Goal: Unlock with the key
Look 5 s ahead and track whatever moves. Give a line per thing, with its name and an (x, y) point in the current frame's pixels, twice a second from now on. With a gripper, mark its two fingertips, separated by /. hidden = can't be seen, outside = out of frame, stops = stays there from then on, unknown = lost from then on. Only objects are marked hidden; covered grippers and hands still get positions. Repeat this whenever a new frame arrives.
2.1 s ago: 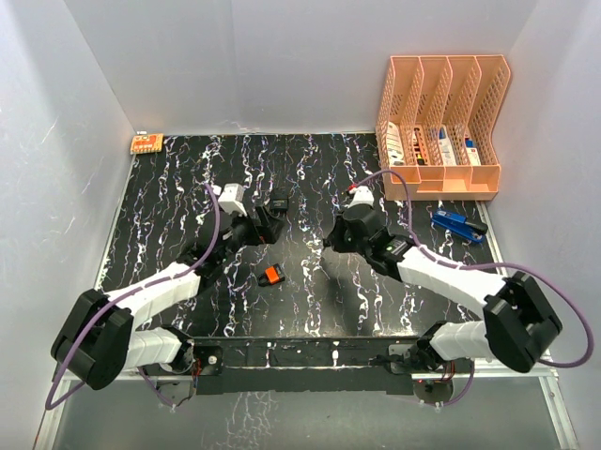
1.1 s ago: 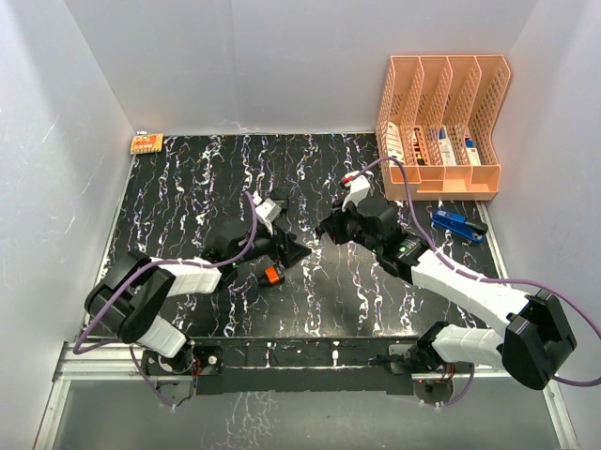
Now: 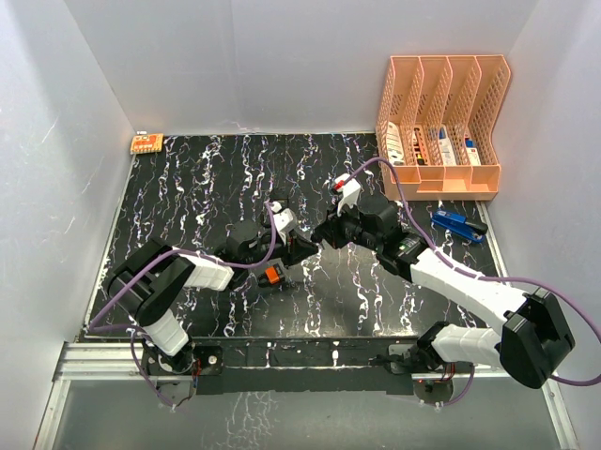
bunch of black-headed keys: (315, 240) (314, 237) (314, 234) (314, 232) (313, 233) (312, 234) (311, 235) (315, 237) (324, 244) (327, 255) (329, 263)
robot's left gripper: (318, 248)/(319, 250) (317, 248)/(317, 249) (311, 242)/(312, 243) (308, 239)/(309, 240) (310, 241)/(311, 242) (311, 240)/(312, 241) (312, 241)/(313, 242) (314, 242)/(315, 243) (313, 247)/(314, 248) (310, 250)/(311, 251) (299, 238)/(318, 257)
robot's right gripper: (315, 228)/(317, 227) (318, 227)/(320, 226) (322, 224)/(330, 221) (318, 224)/(333, 222) (314, 231)/(331, 229) (315, 232)/(331, 231) (319, 230)/(335, 229) (322, 231)/(339, 230) (336, 227)/(354, 228) stops

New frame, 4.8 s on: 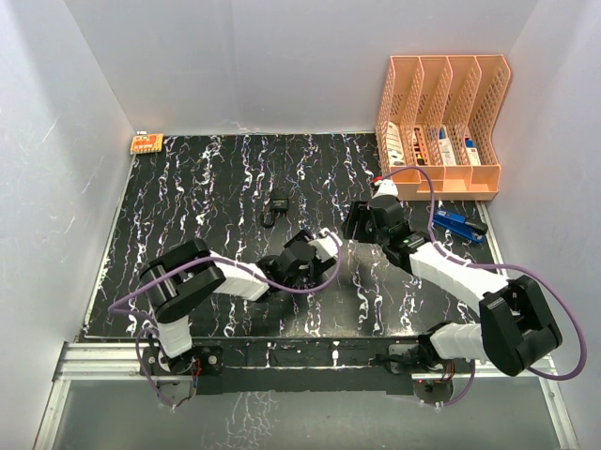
bunch of black-headed keys: (329, 263) (331, 262) (329, 261) (329, 260) (325, 251) (326, 234) (327, 230) (321, 237) (317, 243) (319, 244) (325, 243)
robot's left gripper: (305, 240)/(320, 258) (282, 223)/(308, 235) (268, 229)/(295, 237) (265, 231)/(291, 238) (266, 231)/(292, 238) (274, 235)/(298, 246) (286, 238)/(307, 255) (297, 236)/(311, 252) (305, 239)/(314, 252) (302, 235)/(316, 252) (265, 226)/(287, 238)
robot's right gripper: (343, 226)/(361, 227) (327, 242)/(344, 241) (314, 239)/(328, 237) (318, 242)/(325, 241) (322, 239)/(324, 239) (325, 224)/(327, 223) (326, 219)/(328, 218) (316, 228)/(318, 227) (314, 233)/(315, 232) (316, 233)/(317, 231) (329, 228)/(331, 228)

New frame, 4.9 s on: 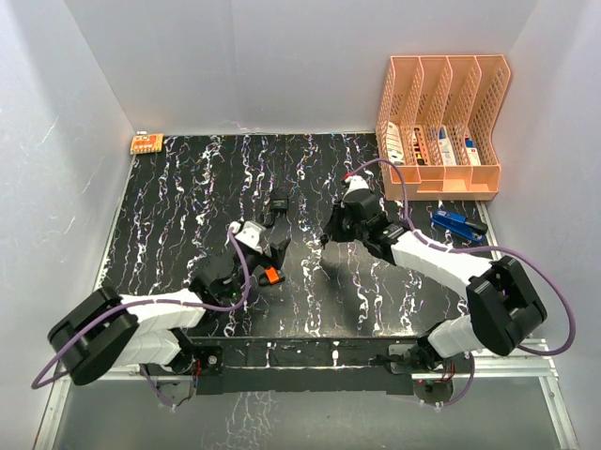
bunch of black-headed keys: (324, 240) (331, 261) (336, 268) (336, 269) (336, 270) (336, 271) (336, 272) (334, 271) (329, 269) (324, 266) (321, 264)
robot's left gripper: (267, 225)/(290, 238) (260, 229)/(283, 241) (261, 233)/(284, 244) (264, 235)/(286, 246) (264, 236)/(286, 247) (265, 236)/(287, 247) (265, 237)/(287, 248) (267, 239)/(288, 251) (279, 242)/(298, 254) (287, 240)/(303, 253) (287, 239)/(303, 258)
robot's right gripper: (325, 229)/(327, 229) (312, 235)/(325, 236) (315, 236)/(335, 235) (331, 256)/(346, 255) (329, 260)/(341, 258) (330, 263)/(339, 262) (333, 262)/(335, 261) (332, 257)/(334, 256) (326, 250)/(328, 250) (317, 246)/(319, 246) (313, 246)/(315, 244)

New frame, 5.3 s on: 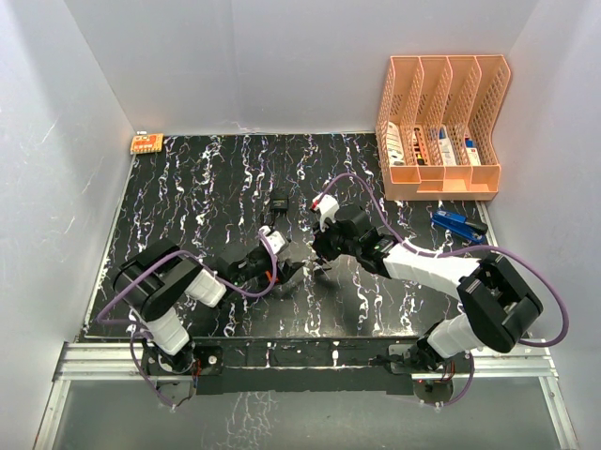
bunch of black-headed keys: (319, 263) (319, 264) (319, 265) (320, 262) (320, 263) (321, 265) (321, 261) (324, 245) (325, 237) stops
robot's left gripper: (291, 241)/(305, 262) (291, 239)/(304, 259) (282, 237)/(296, 255) (280, 237)/(295, 255) (280, 237)/(295, 255) (280, 238)/(295, 255) (280, 239)/(295, 255) (282, 242)/(297, 258) (291, 241)/(304, 259) (299, 240)/(310, 259) (307, 242)/(316, 259)
robot's right gripper: (312, 246)/(314, 244) (311, 249)/(313, 248) (306, 246)/(307, 245) (305, 247)/(311, 243) (307, 247)/(316, 242) (311, 256)/(320, 252) (317, 251)/(319, 251) (323, 233)/(325, 232) (324, 226)/(326, 225) stops

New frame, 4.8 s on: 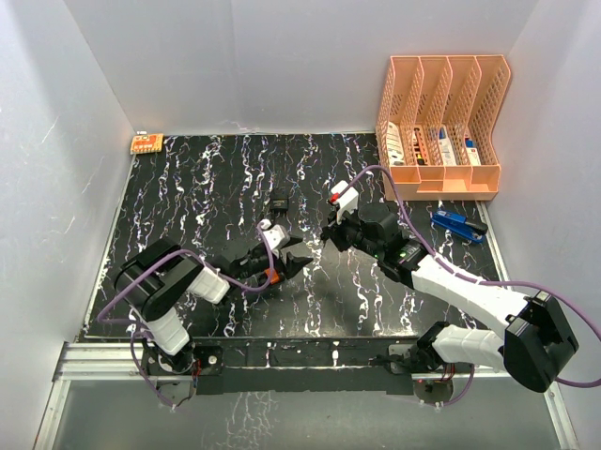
robot's left gripper: (304, 241)/(314, 258) (312, 241)/(319, 253) (316, 239)/(322, 250) (319, 237)/(323, 245) (321, 241)/(322, 242) (311, 233)/(312, 234) (307, 229)/(307, 231) (312, 228)/(312, 229) (314, 225)/(315, 227) stops
robot's right gripper: (322, 228)/(324, 226) (320, 230)/(322, 228) (319, 231)/(320, 229) (319, 231)/(320, 230) (320, 231)/(322, 229) (322, 229)/(336, 223) (323, 219)/(341, 217) (324, 216)/(338, 220) (321, 217)/(331, 221) (320, 215)/(327, 219) (322, 218)/(325, 220)

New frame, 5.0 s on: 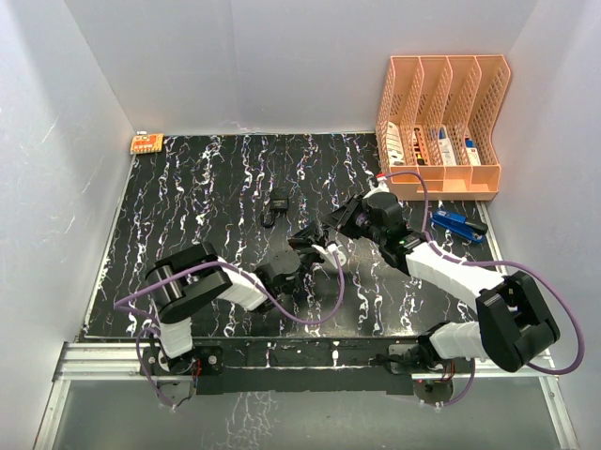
bunch of black-headed keys: (325, 231) (331, 230) (341, 231) (340, 236) (336, 241) (336, 243) stops
robot's left gripper: (316, 222)/(317, 223) (308, 216)/(323, 232) (289, 210)/(314, 230) (272, 234)/(298, 251) (267, 258)/(292, 272) (266, 267)/(290, 280) (268, 269)/(287, 279) (279, 268)/(295, 278) (278, 269)/(301, 282) (275, 276)/(299, 288) (276, 276)/(295, 285)
robot's right gripper: (322, 218)/(324, 219) (330, 219)/(332, 220) (342, 219)/(344, 219) (336, 224)/(338, 224) (332, 229)/(334, 229) (332, 231)/(334, 230) (332, 232)/(334, 232) stops

